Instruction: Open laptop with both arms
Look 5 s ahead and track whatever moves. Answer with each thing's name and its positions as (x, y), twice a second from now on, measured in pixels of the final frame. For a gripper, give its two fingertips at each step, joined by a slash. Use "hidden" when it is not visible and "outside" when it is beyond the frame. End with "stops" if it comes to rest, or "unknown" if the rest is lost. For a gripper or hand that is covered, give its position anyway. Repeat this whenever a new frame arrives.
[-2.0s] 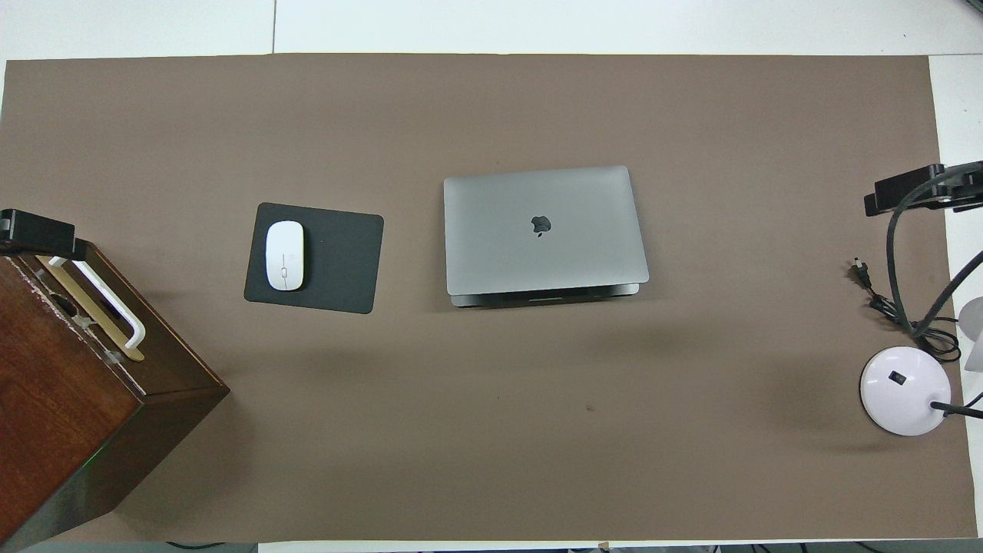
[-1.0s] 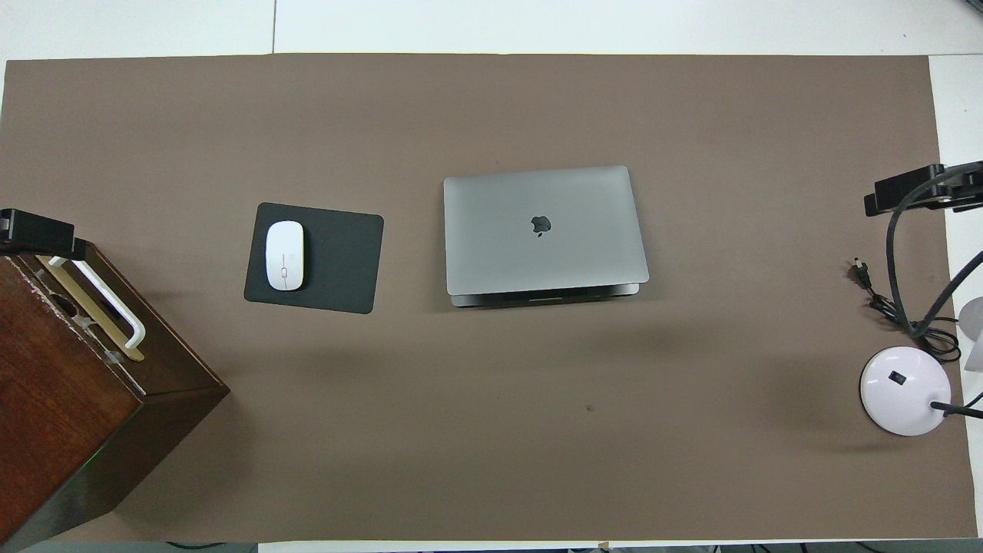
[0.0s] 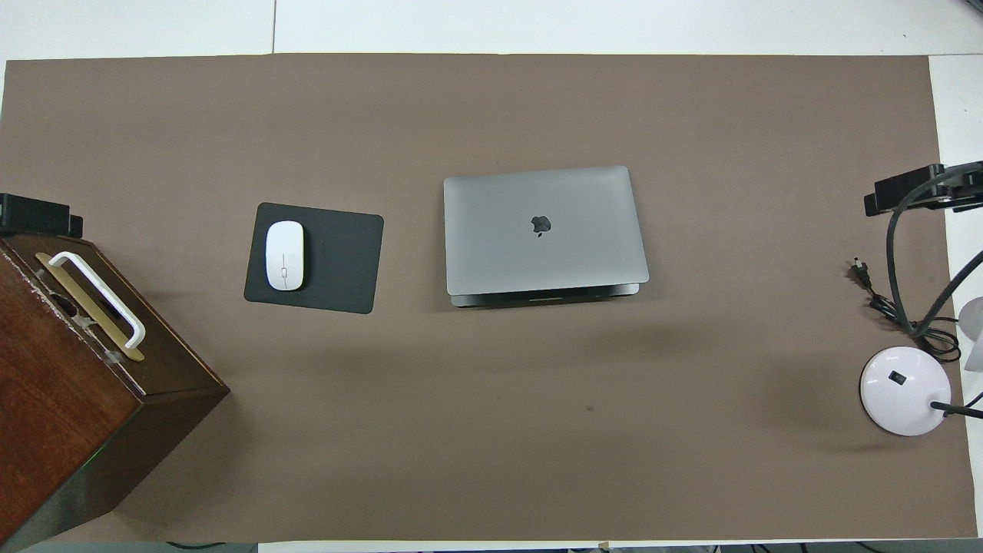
robot's left gripper: (70, 226)/outside (81, 220)/(66, 219) (125, 216)/(124, 216) (194, 235)/(193, 235) (260, 273)/(259, 273) (319, 300)/(318, 299) (361, 308)/(360, 308) (391, 303)/(391, 303) (410, 301)/(409, 301) (419, 303)/(418, 303) (424, 308)/(424, 308)
robot's right gripper: (955, 200)/(872, 205) (955, 200)/(872, 205) (955, 200)/(872, 205) (955, 200)/(872, 205) (955, 200)/(872, 205) (961, 199)/(877, 201) (751, 198)/(682, 157) (629, 232)/(583, 175) (565, 278)/(530, 221) (542, 256)/(515, 204) (523, 257)/(501, 206)

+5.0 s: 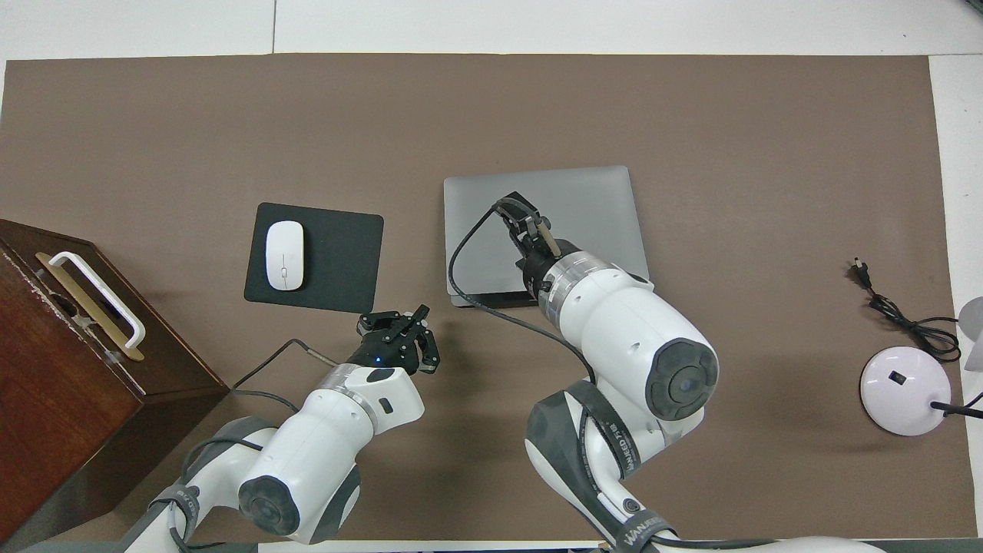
robot's left gripper: (425, 308)/(424, 308) (431, 300)/(431, 300) (446, 300)/(446, 300) (457, 304)/(457, 304) (462, 298)/(461, 297) stops
robot's right gripper: (522, 258)/(500, 207) (518, 325)/(499, 277) (540, 347)/(523, 300) (581, 330)/(563, 283) (575, 320)/(558, 272) (574, 317)/(557, 270) (574, 317)/(557, 269) (574, 310)/(558, 261) (576, 304)/(559, 255) (571, 304)/(555, 258) (564, 296)/(549, 251)

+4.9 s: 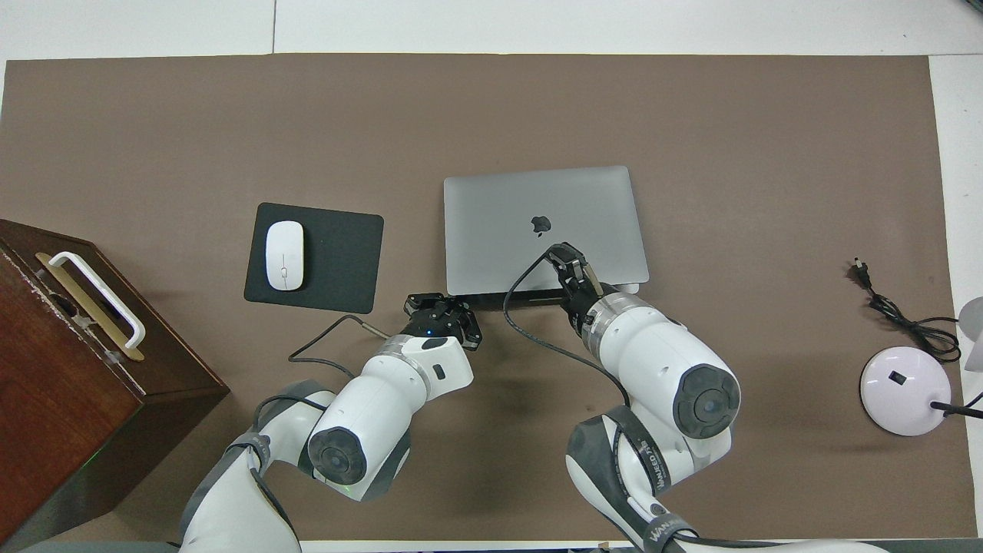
robot's right gripper: (566, 299)/(551, 255) (546, 294)/(531, 249) (542, 286)/(528, 242) (549, 276)/(535, 231) (553, 273)/(536, 228) (557, 255)/(539, 207) (554, 241)/(535, 193) (549, 232)/(530, 184) (549, 233)/(530, 185) (554, 219)/(532, 169) (567, 205)/(544, 154)

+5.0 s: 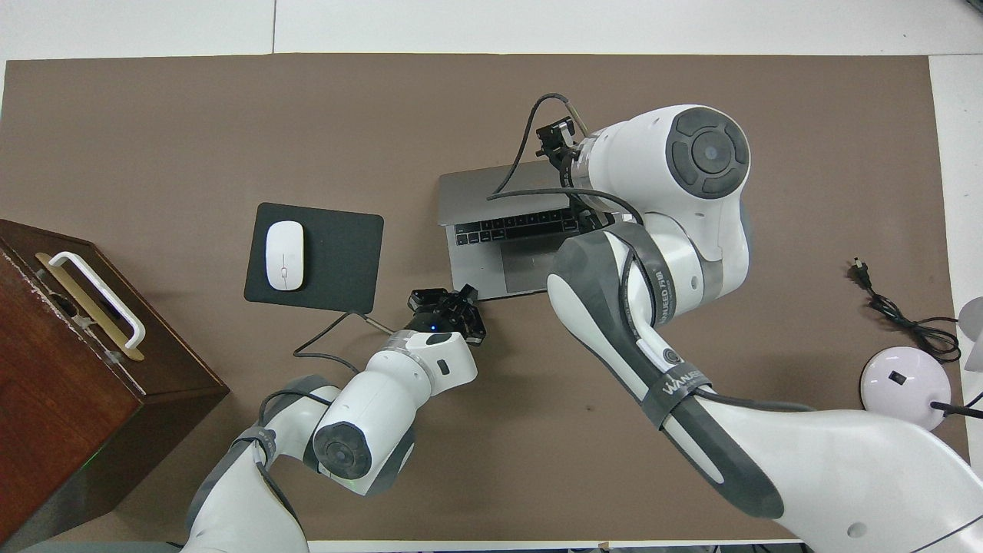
robot's right gripper: (567, 205)/(544, 153) (574, 194)/(550, 141) (583, 180)/(557, 128) (587, 171)/(561, 118) (590, 158)/(563, 106) (586, 150)/(559, 98) (600, 165)/(569, 115) (625, 172)/(588, 123) (671, 184)/(623, 137) (761, 171)/(699, 133) (891, 152)/(812, 132)

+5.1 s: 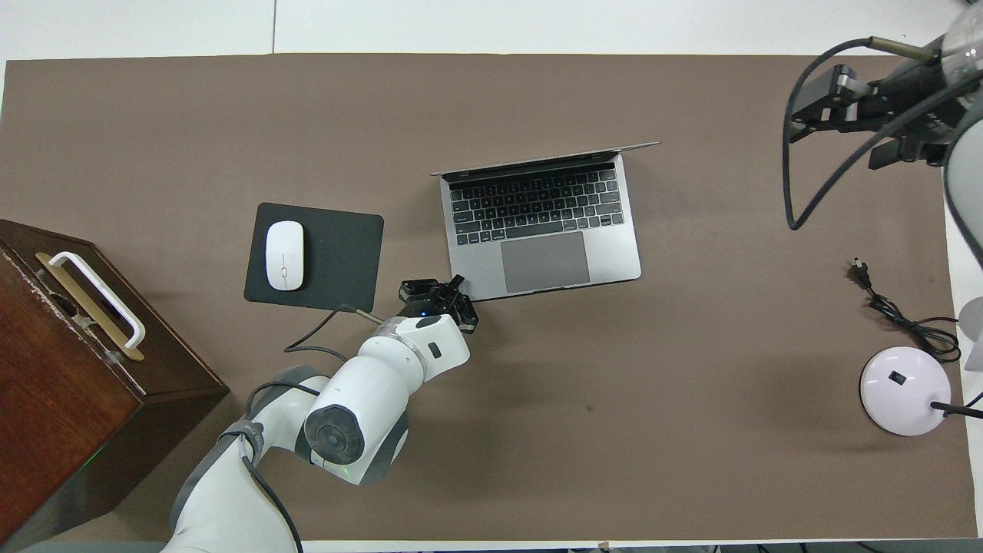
robot's left gripper: (461, 278)/(460, 278) (446, 281)/(445, 280) (415, 276)/(414, 276) (353, 256)/(352, 256) (271, 242)/(270, 241) (168, 238)/(168, 238) (57, 253)/(56, 253) (26, 261)/outside (28, 253)/outside (40, 246)/outside (49, 237)/outside
robot's right gripper: (910, 148)/(829, 132) (930, 109)/(849, 104) (912, 121)/(836, 115) (907, 167)/(832, 159) (930, 176)/(853, 166) (975, 177)/(893, 166) (981, 201)/(901, 189) (979, 187)/(895, 181) outside/(899, 174) (971, 175)/(887, 174) (953, 169)/(871, 168)

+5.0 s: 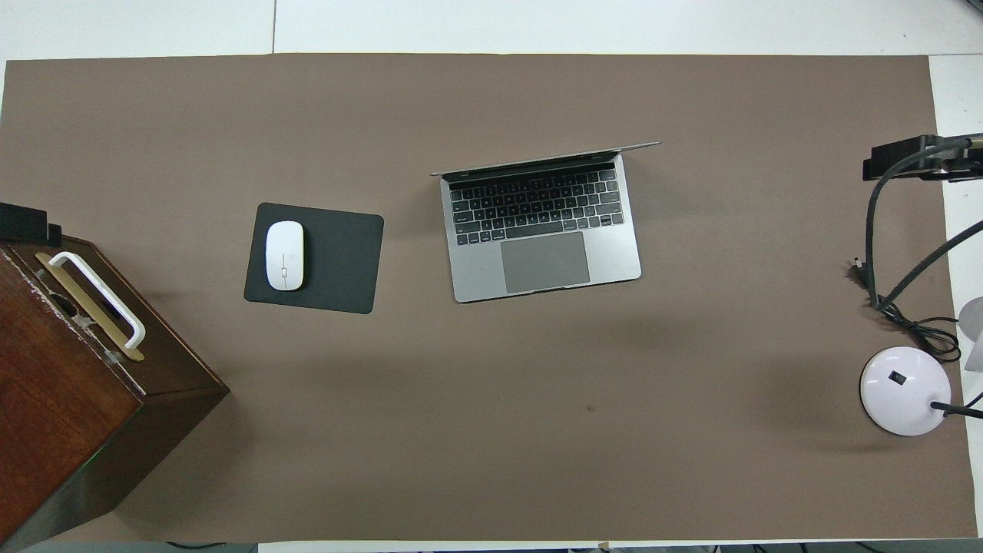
robot's left gripper: (49, 236)/outside (66, 227)/outside (83, 241)/outside (84, 241)/outside (83, 243)/outside stops
robot's right gripper: (953, 169)/(871, 168) (957, 166)/(875, 165) (962, 164)/(878, 163) (966, 164)/(884, 162) (971, 164)/(889, 162) (974, 164)/(890, 161) (981, 165)/(899, 161) (977, 181)/(894, 177) (973, 181)/(889, 178) (974, 181)/(885, 178) (966, 187)/(878, 184)

